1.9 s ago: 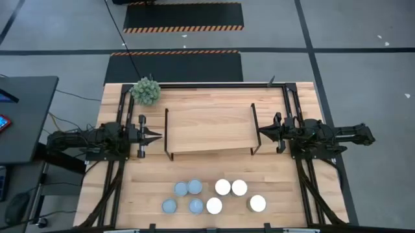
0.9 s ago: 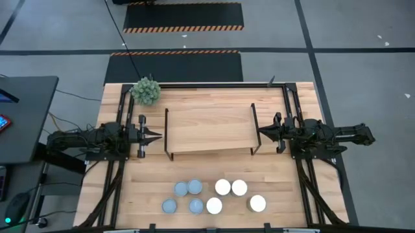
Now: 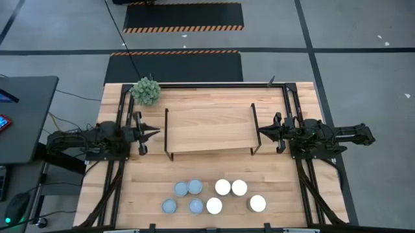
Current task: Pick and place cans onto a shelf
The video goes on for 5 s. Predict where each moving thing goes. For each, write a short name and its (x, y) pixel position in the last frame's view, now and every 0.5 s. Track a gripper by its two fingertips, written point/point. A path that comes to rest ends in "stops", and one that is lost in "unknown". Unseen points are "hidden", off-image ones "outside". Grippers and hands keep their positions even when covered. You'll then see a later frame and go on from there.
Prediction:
robot's left gripper: (159, 129)/(159, 131) (146, 120)/(145, 121) (140, 113)/(139, 114) (137, 105)/(136, 106) (140, 110)/(138, 114) (143, 111)/(142, 116) stops
robot's right gripper: (258, 130)/(258, 128) (274, 112)/(274, 111) (282, 100)/(281, 100) (279, 96)/(279, 96) (251, 116)/(251, 115) (236, 149)/(236, 147) (253, 185)/(253, 183) (268, 202)/(266, 192) (260, 209)/(255, 197) (258, 209)/(253, 197) (257, 210)/(250, 192)

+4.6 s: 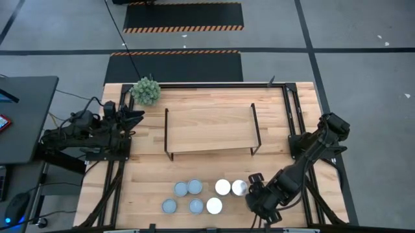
silver-lidded can: hidden hidden hidden (256, 204) (255, 204) (254, 201) (254, 189) (254, 177) (245, 159) (246, 134) (244, 117)
robot's right gripper: (258, 209)/(253, 196) (257, 211)/(250, 191) (260, 211)/(252, 191) (261, 214)/(252, 194) (258, 212)/(251, 193) (256, 209)/(250, 194) (257, 201)/(253, 186) (255, 184)/(251, 168) (247, 166)/(243, 150) (246, 141)/(245, 125) (244, 123)/(242, 109)

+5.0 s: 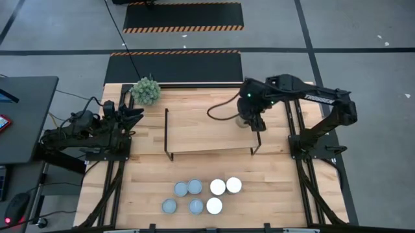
silver-lidded can: (244, 117) (245, 110) (245, 109) (245, 109) (245, 108) (245, 108) hidden (245, 108) stops
robot's right gripper: (244, 123)/(242, 109) (245, 117)/(242, 104) (246, 117)/(243, 102) (245, 117)/(243, 100) (245, 115)/(244, 98) (243, 111)/(241, 94) (233, 125)/(231, 106) (220, 152)/(217, 132) (222, 173)/(220, 152) (238, 185)/(236, 165) (253, 194)/(252, 175)

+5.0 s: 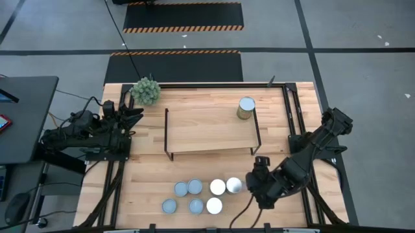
silver-lidded can: (233, 186) (233, 186) (233, 186) (233, 186) (233, 185) (232, 185) (232, 183) (236, 168) (244, 140) (248, 133) (250, 131)
robot's right gripper: (253, 194)/(252, 175) (254, 198)/(254, 180) (246, 192)/(247, 175) (243, 193)/(241, 175) (234, 192)/(230, 174) (233, 191)/(229, 177) (234, 190)/(231, 176) (237, 176)/(236, 161) (244, 148)/(245, 133) (249, 139)/(249, 124) (250, 140)/(250, 124)

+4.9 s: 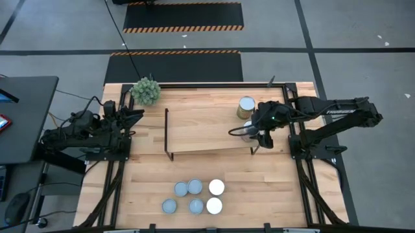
robot's left gripper: (144, 111)/(143, 115) (144, 110)/(142, 115) (149, 112)/(148, 117) (156, 114)/(155, 120) (156, 115)/(155, 122) (155, 116)/(153, 124) stops
robot's right gripper: (250, 139)/(249, 124) (250, 140)/(250, 123) (251, 134)/(253, 116) (241, 134)/(243, 114) (224, 162)/(221, 141) (220, 190)/(213, 171) (224, 196)/(214, 179) (221, 194)/(210, 178) (221, 191)/(211, 175) (221, 187)/(212, 173) (223, 185)/(214, 172)

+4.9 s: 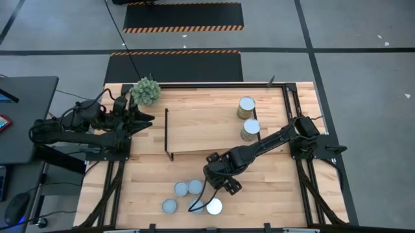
silver-lidded can: hidden hidden hidden hidden (219, 129) (223, 112) (226, 111) stops
robot's right gripper: (223, 185)/(214, 172) (222, 184)/(214, 172) (220, 182)/(212, 168) (218, 161)/(213, 146) (221, 130)/(219, 115) (224, 116)/(223, 102) (227, 114)/(226, 101) (228, 115)/(227, 100) (229, 114)/(229, 97) (224, 123)/(224, 105) (212, 170)/(207, 151)

